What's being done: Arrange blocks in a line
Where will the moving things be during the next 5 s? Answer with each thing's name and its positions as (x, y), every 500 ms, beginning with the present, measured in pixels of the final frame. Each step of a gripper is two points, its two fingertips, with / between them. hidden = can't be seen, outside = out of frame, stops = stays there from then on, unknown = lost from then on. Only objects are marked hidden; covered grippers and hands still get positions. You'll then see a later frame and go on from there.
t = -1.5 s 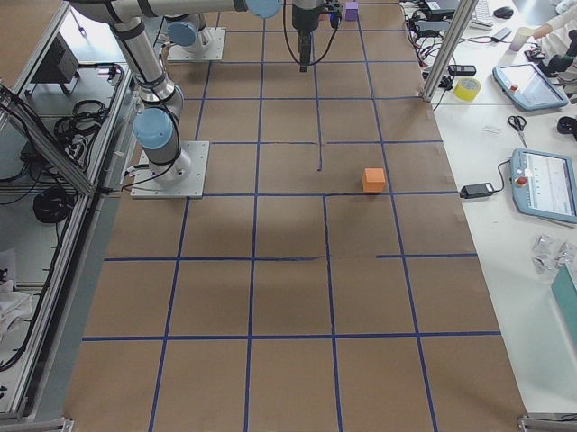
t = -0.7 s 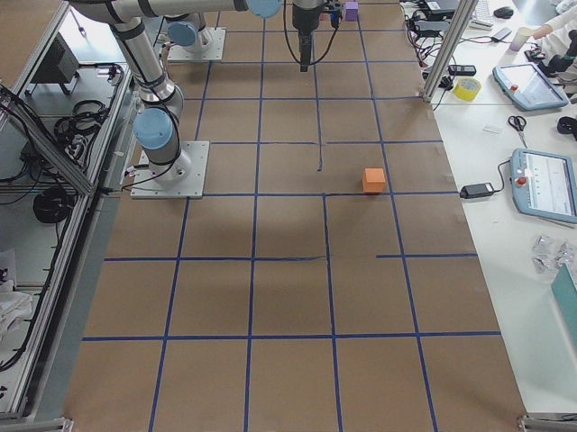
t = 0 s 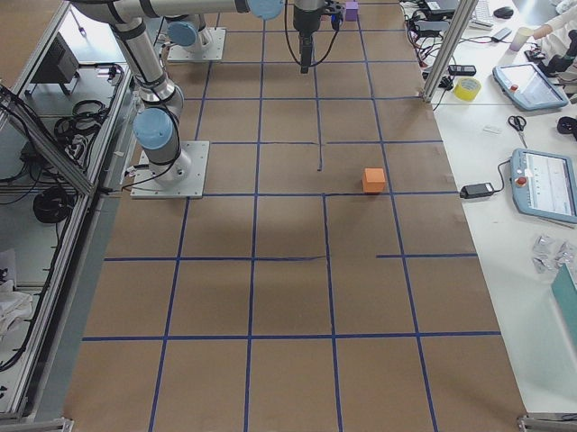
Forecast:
robot's right gripper: (303, 55)/(304, 73) (305, 59)/(306, 77) (305, 59)/(306, 78) (306, 59)/(307, 77) (307, 59)/(308, 77) (308, 59)/(309, 77) (312, 59)/(314, 77) (315, 59)/(317, 77) (338, 81)/(341, 100) (378, 123)/(382, 142) (385, 154)/(389, 174)

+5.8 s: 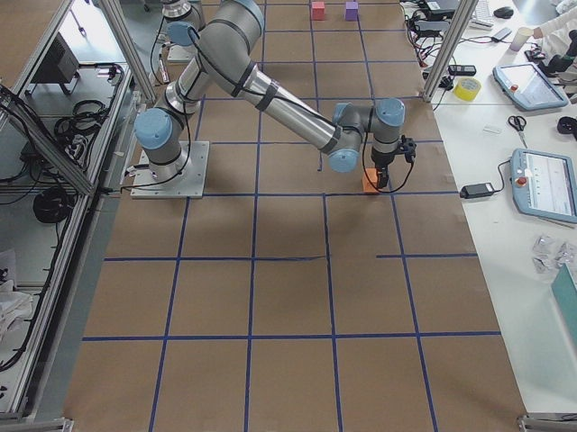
orange block: (374, 180) (370, 150) (365, 120) (361, 90) (354, 87) (347, 84) stops
robot's left gripper: outside outside outside outside outside outside outside outside/(318, 8) (328, 19)/(333, 29) (333, 34)/(335, 45) (342, 45)/(342, 57)
robot's right gripper: (377, 172)/(379, 188) (377, 167)/(379, 179) (378, 120)/(379, 131) (362, 87)/(363, 96) (352, 82)/(353, 91) (347, 80)/(347, 89) (345, 76)/(346, 87) (347, 61)/(349, 76) (351, 55)/(353, 72) (335, 55)/(336, 72) (321, 54)/(322, 71)

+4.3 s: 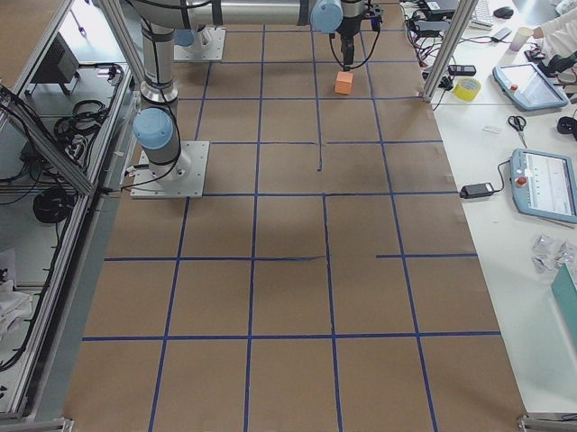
robot's left gripper: (330, 28)/(332, 39) (339, 40)/(339, 51) (342, 52)/(342, 63) (350, 62)/(349, 74) (349, 70)/(348, 82) (346, 78)/(345, 89) (347, 74)/(347, 81) (352, 41)/(353, 48) (345, 11)/(346, 17) outside/(338, 2) outside/(339, 4)
robot's right gripper: (344, 53)/(346, 71) (328, 55)/(329, 72) (314, 48)/(315, 65) (310, 46)/(312, 64) stops

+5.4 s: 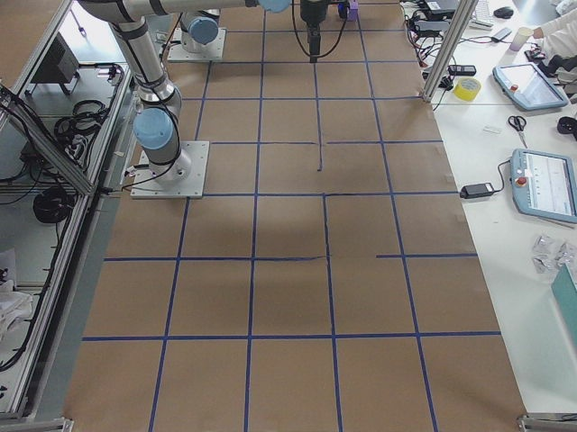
robot's left gripper: outside/(339, 5) (338, 2)/(337, 7) (336, 3)/(337, 8) (334, 7)/(335, 13) (333, 11)/(334, 16) (332, 13)/(333, 18) (331, 15)/(332, 20) (332, 12)/(332, 21) (338, 2)/(337, 12) outside outside

